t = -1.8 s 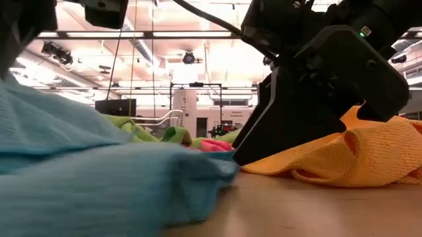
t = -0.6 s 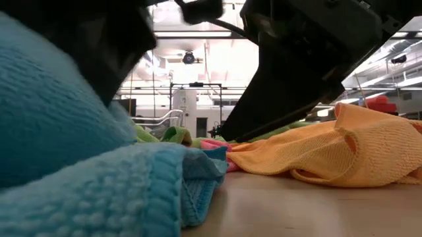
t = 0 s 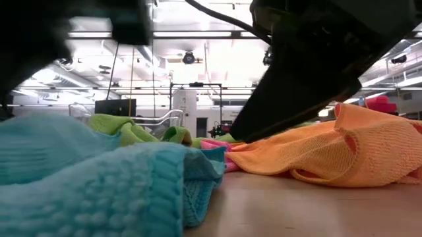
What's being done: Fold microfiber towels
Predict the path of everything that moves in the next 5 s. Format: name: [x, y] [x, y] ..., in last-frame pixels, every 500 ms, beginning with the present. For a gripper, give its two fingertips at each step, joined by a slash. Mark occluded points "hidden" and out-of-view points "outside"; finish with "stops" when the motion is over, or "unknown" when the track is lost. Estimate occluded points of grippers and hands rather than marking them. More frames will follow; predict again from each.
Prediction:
blue microfiber towel: [89, 179] [89, 180] [89, 182] [89, 183] [89, 183] [89, 183] [91, 183] [146, 181] [199, 168] [203, 166] [205, 164]
robot's left gripper: outside outside outside outside outside outside outside [43, 84]/[7, 83] [200, 29]/[187, 28] [178, 122]/[167, 127] [183, 152]/[165, 165]
robot's right gripper: [234, 135]/[245, 139] [230, 128]/[237, 133] [229, 124]/[231, 128] [223, 125]/[225, 125] [214, 141]/[224, 145] [198, 172]/[213, 181] [201, 176]/[202, 177] [234, 158]/[234, 158] [259, 91]/[259, 91] [258, 98]/[258, 98] [255, 97]/[255, 97]

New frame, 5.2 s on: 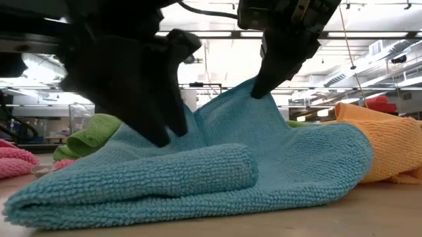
blue microfiber towel: [206, 163] [207, 163] [208, 163] [208, 163] [208, 165] [207, 165] [203, 166] [190, 167] [170, 165] [157, 164] [155, 170]
robot's left gripper: [184, 135]/[167, 144] [186, 154]/[168, 165] [180, 187]/[164, 200] [199, 138]/[186, 138] [213, 142]/[200, 146] [139, 136]/[126, 139] [149, 156]/[142, 162] [148, 157]/[142, 162] [149, 156]/[144, 161] [149, 154]/[144, 158] [153, 149]/[148, 154]
robot's right gripper: [256, 97]/[256, 97] [257, 92]/[257, 92] [254, 92]/[254, 92] [255, 91]/[255, 91] [252, 90]/[252, 90] [240, 89]/[241, 90] [229, 75]/[230, 76] [195, 88]/[196, 89] [169, 95]/[170, 97] [152, 66]/[152, 68] [147, 124]/[148, 125]

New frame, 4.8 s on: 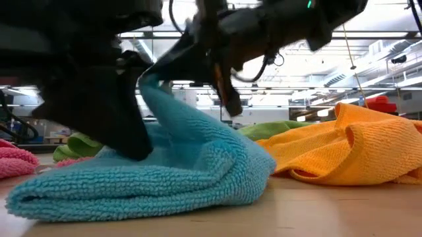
blue microfiber towel: [154, 166] [156, 176] [154, 175] [153, 173] [153, 173] [155, 171] [156, 170] [160, 169] stops
robot's left gripper: [151, 151]/[146, 156] [118, 141]/[109, 147] [111, 161]/[95, 170] [111, 184]/[104, 191] [111, 185]/[105, 190] [111, 185]/[108, 188] [108, 185]/[105, 188] [114, 182]/[111, 186] [118, 181]/[114, 185] [119, 181]/[116, 185] [120, 181]/[118, 184]
robot's right gripper: [147, 79]/[148, 80] [144, 127]/[145, 128] [145, 126]/[146, 127] [134, 104]/[135, 105] [137, 126]/[150, 139] [122, 109]/[143, 130] [138, 64]/[157, 85] [236, 65]/[233, 85] [290, 126]/[266, 114] [295, 181]/[258, 146] [281, 189]/[253, 159]

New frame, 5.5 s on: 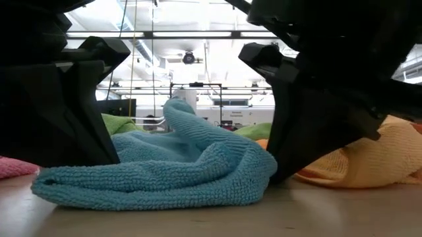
blue microfiber towel: [161, 166] [147, 159] [140, 154] [143, 151] [149, 150] [154, 148] [150, 157] [156, 155] [151, 157] [146, 159] [141, 161]
robot's left gripper: [117, 181]/[115, 183] [109, 166]/[105, 169] [98, 138]/[92, 141] [124, 161]/[119, 165] [12, 128]/[5, 129] [90, 195]/[88, 197] [80, 197]/[78, 199] [84, 192]/[82, 194] [76, 193]/[74, 195] [73, 193]/[69, 197] [77, 191]/[72, 195]
robot's right gripper: [267, 181]/[266, 179] [232, 103]/[232, 103] [220, 90]/[219, 90] [224, 76]/[223, 76] [226, 78]/[225, 78] [220, 76]/[219, 76] [183, 84]/[181, 88] [131, 35]/[141, 58] [181, 15]/[178, 36] [181, 86]/[180, 91] [114, 81]/[129, 99]

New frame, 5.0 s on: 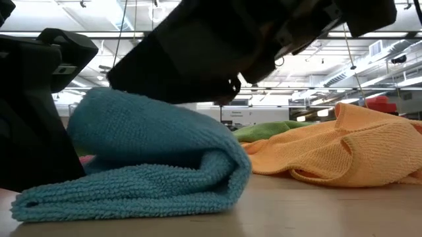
blue microfiber towel: [141, 161] [141, 159] [141, 159] [140, 164] [141, 176] [140, 173] [138, 170] [138, 169] [138, 176] [138, 174] [138, 172]
robot's left gripper: [77, 191]/[72, 195] [76, 190]/[68, 196] [71, 191]/[65, 195] [78, 189]/[74, 192] [81, 187]/[78, 189] [25, 173]/[14, 178] [75, 53]/[70, 53] [124, 138]/[121, 140] [89, 172]/[75, 180] [68, 83]/[54, 83] [149, 129]/[147, 132]
robot's right gripper: [114, 81]/[129, 99] [140, 66]/[153, 73] [179, 118]/[184, 115] [125, 121]/[139, 129] [130, 164]/[143, 162] [123, 101]/[135, 106] [124, 115]/[131, 115] [153, 135]/[155, 131] [162, 92]/[158, 98] [127, 91]/[132, 101] [173, 157]/[169, 152]

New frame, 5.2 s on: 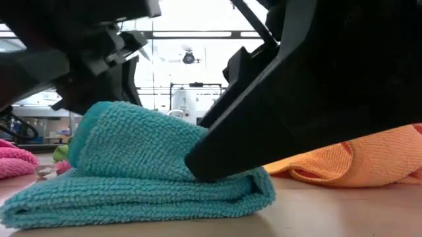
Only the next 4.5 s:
blue microfiber towel: [138, 171] [139, 170] [140, 170] [140, 170] [140, 170] [139, 171] [141, 176] [160, 174] [82, 171] [79, 178]
robot's left gripper: [150, 134]/[148, 137] [146, 147]/[145, 149] [160, 142]/[158, 144] [155, 103]/[153, 103] [136, 92]/[77, 99] [115, 133]/outside [111, 173]/[11, 232] [83, 197]/[79, 200] outside outside
robot's right gripper: [190, 167]/[180, 157] [283, 96]/[249, 102] [282, 29]/[245, 54] [272, 31]/[241, 59] [245, 62]/[228, 78] [244, 57]/[227, 75] [243, 55]/[226, 74] [230, 39]/[217, 63] [224, 16]/[212, 47] [129, 79]/[140, 89]

